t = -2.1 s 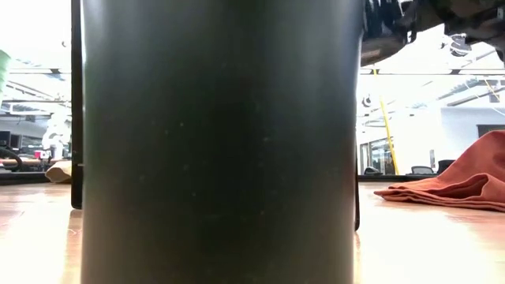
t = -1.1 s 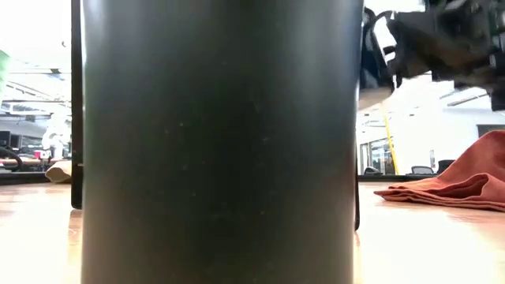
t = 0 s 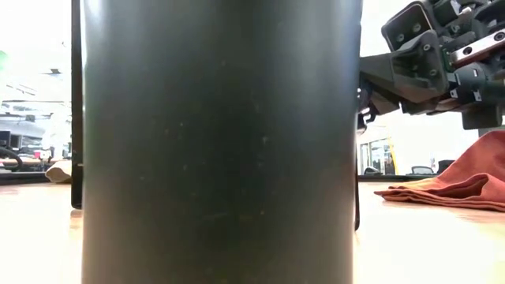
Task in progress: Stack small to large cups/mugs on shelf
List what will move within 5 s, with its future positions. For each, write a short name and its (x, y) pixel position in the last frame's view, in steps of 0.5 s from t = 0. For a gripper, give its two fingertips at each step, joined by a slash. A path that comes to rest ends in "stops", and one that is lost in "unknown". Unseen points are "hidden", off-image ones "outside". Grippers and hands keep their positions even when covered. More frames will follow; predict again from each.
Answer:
dark blue mug: (317, 101) (316, 103) (308, 104) (306, 107) hidden hidden hidden hidden hidden hidden hidden
right gripper: (341, 65)/(343, 82) (338, 63)/(341, 81) (329, 55)/(331, 81) (330, 60)/(325, 87) (346, 62)/(324, 98) (338, 68)/(315, 101) (333, 84)/(312, 110) (352, 87)/(325, 113) (371, 91)/(337, 116) (389, 56)/(354, 87) (411, 0)/(380, 25)

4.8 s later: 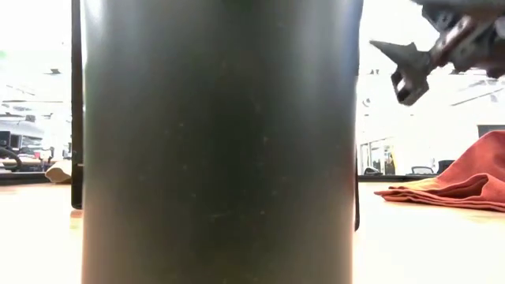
right gripper: (398, 0)/(370, 42) (430, 0)/(395, 0) outside outside outside outside outside outside outside outside outside

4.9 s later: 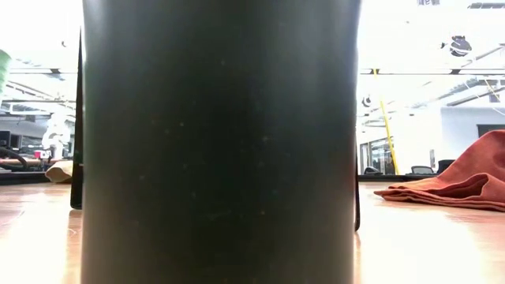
dark green cup: (219, 140) (219, 140) (227, 139) (218, 116) hidden hidden hidden hidden hidden hidden hidden

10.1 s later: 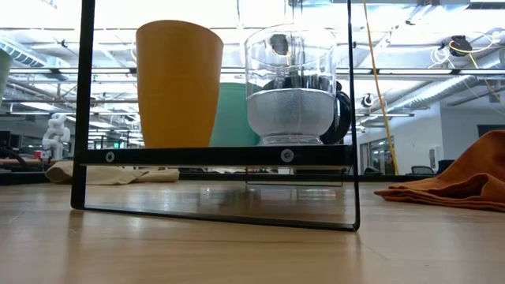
dark green cup: hidden (240, 3) (226, 19) (243, 49) (259, 63) (260, 68) (254, 69) hidden hidden hidden hidden
left gripper: outside (227, 0)/(237, 0) (215, 8)/(224, 3) (233, 33)/(241, 28) (246, 50)/(254, 45) (246, 60)/(254, 54) (238, 70)/(246, 65) (224, 88)/(231, 83) (213, 102)/(221, 97) (209, 107)/(218, 103) (206, 109)/(222, 104)

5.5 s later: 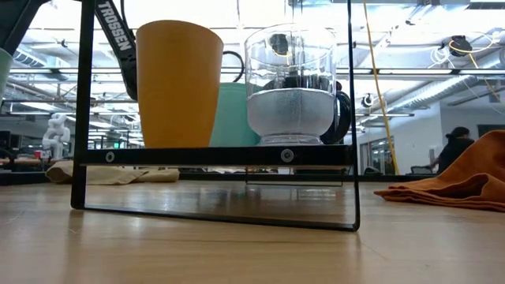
light green cup: (2, 77) (2, 77) (2, 77) (2, 77) (2, 77) (2, 77) (2, 77) (1, 71) (1, 47) (1, 22) (1, 5)
left gripper: (204, 110)/(225, 106) (197, 106)/(221, 101) (169, 92)/(198, 82) (120, 77)/(145, 59) (30, 69)/(49, 57) (0, 66)/(3, 56) (0, 72)/(1, 63) (0, 72)/(0, 66) (0, 51)/(0, 46) (0, 31)/(0, 26) (0, 16)/(0, 11)

